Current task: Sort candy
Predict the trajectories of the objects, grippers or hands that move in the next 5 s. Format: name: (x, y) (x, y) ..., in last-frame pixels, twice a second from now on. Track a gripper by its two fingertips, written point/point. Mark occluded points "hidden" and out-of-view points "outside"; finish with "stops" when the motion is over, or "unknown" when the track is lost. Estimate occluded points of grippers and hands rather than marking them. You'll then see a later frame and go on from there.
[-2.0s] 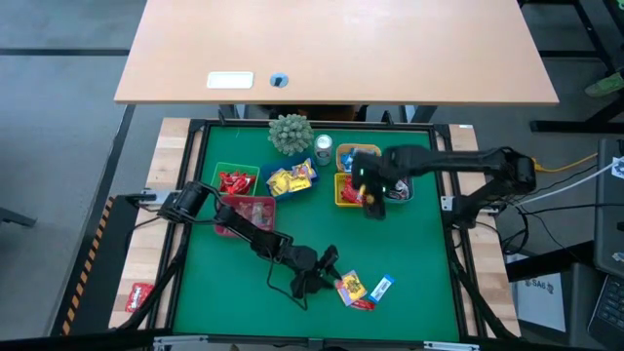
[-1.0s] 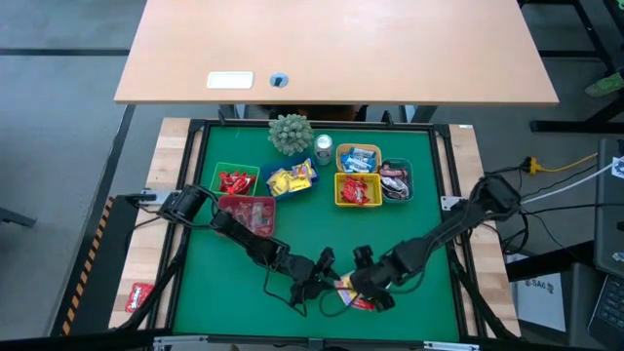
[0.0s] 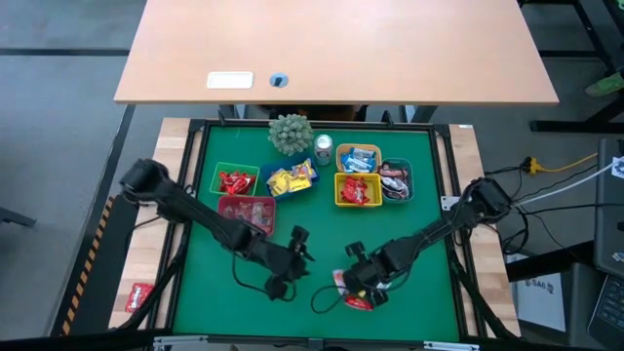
yellow candy packet: (347, 284) (316, 228) (300, 189) (298, 183) (296, 178) stops
robot's left gripper: (316, 263)/(311, 274) (281, 241)/(278, 253) (274, 235)/(272, 246) stops
robot's right gripper: (354, 280)/(354, 279) (321, 235)/(321, 234) (303, 176)/(303, 175) (305, 168)/(305, 159) (321, 199)/(322, 186) (363, 274)/(357, 260) (385, 294)/(379, 280) (384, 293)/(379, 279) (383, 293)/(378, 280) (385, 294)/(379, 282) (383, 291)/(380, 286)

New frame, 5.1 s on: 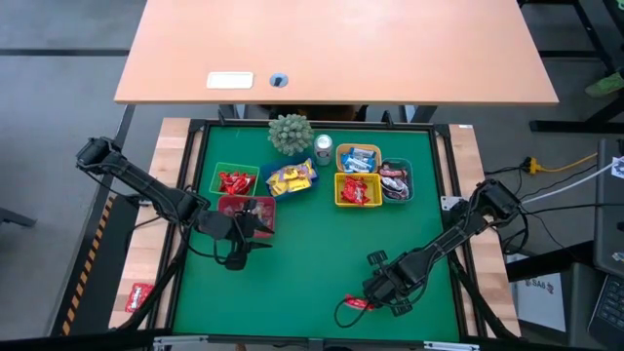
robot's right gripper: (383, 292)/(380, 286) (381, 295)/(378, 289) (379, 295)/(376, 288) (371, 287)/(368, 281) (361, 253)/(357, 246) (352, 202)/(350, 195) (355, 167)/(355, 160) (357, 163)/(358, 152) (361, 185)/(363, 171) (363, 256)/(361, 240) (376, 309)/(375, 290)

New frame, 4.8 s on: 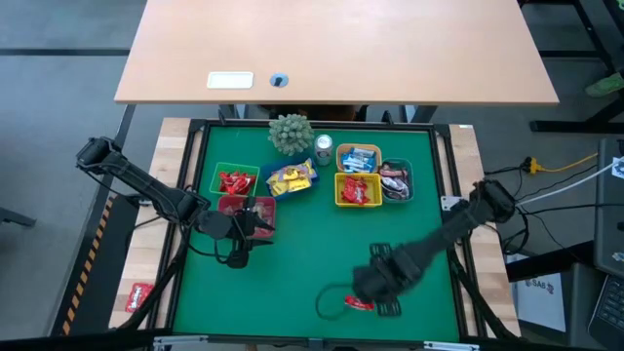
red candy bar: (359, 303) (359, 303) (359, 303) (361, 300) (365, 293) (366, 283) (351, 256) (317, 236) (297, 227) stops
robot's left gripper: (275, 232)/(273, 243) (275, 231)/(274, 243) (275, 231)/(274, 243) (276, 231)/(274, 243) (276, 231)/(274, 243) (278, 231)/(276, 243) (282, 230)/(279, 242) (282, 231)/(279, 244) (282, 225)/(280, 238) (282, 225)/(280, 237) (283, 225)/(282, 228)
robot's right gripper: (377, 292)/(375, 274) (378, 322)/(378, 303) (374, 317)/(374, 300) (369, 315)/(369, 299) (371, 302)/(371, 301) (380, 283)/(380, 282) (365, 250)/(365, 249) (326, 235)/(326, 233) (306, 232)/(306, 230) (300, 235)/(300, 233) (300, 235)/(300, 233)

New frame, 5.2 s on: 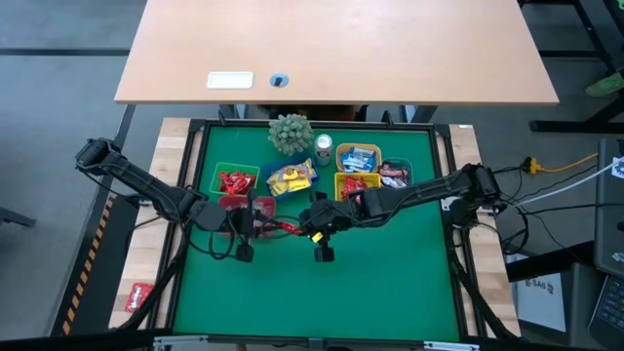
red candy bar: (292, 229) (290, 227) (280, 213) (258, 184) (250, 184) (243, 183) stops
robot's left gripper: (283, 226)/(283, 226) (283, 226)/(283, 226) (280, 216)/(280, 217) (244, 182)/(244, 182) (229, 173)/(229, 173) (224, 170)/(229, 175) (245, 173)/(249, 179) (267, 189)/(267, 190) (253, 181)/(253, 181) stops
robot's right gripper: (300, 235)/(300, 233) (300, 237)/(300, 231) (314, 231)/(313, 220) (342, 213)/(341, 202) (366, 211)/(365, 201) (381, 208)/(380, 198) (395, 205)/(396, 196) (396, 203)/(396, 203) (414, 192)/(414, 191) (402, 200)/(402, 200) (395, 203)/(395, 203)

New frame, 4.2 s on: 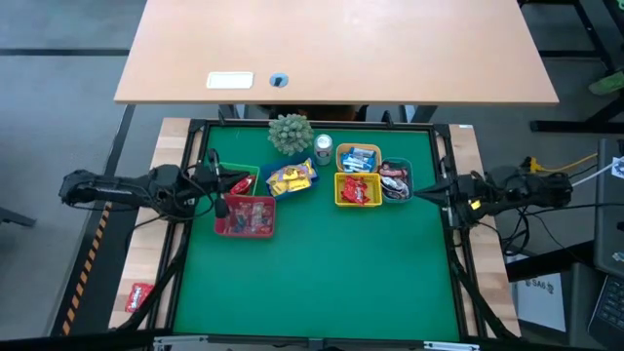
robot's left gripper: (250, 175)/(250, 175) (253, 176)/(253, 176) (254, 181)/(254, 181) (255, 187)/(255, 187) (253, 189)/(253, 189) (253, 189)/(253, 189) (253, 198)/(253, 198) (251, 200)/(251, 200) (248, 201)/(248, 201) stops
robot's right gripper: (413, 194)/(413, 194) (398, 201)/(398, 201) (394, 206)/(393, 205) (388, 210)/(388, 210) (388, 211)/(388, 211) (388, 211)/(388, 211) (389, 210)/(389, 209) (393, 206)/(393, 206) stops

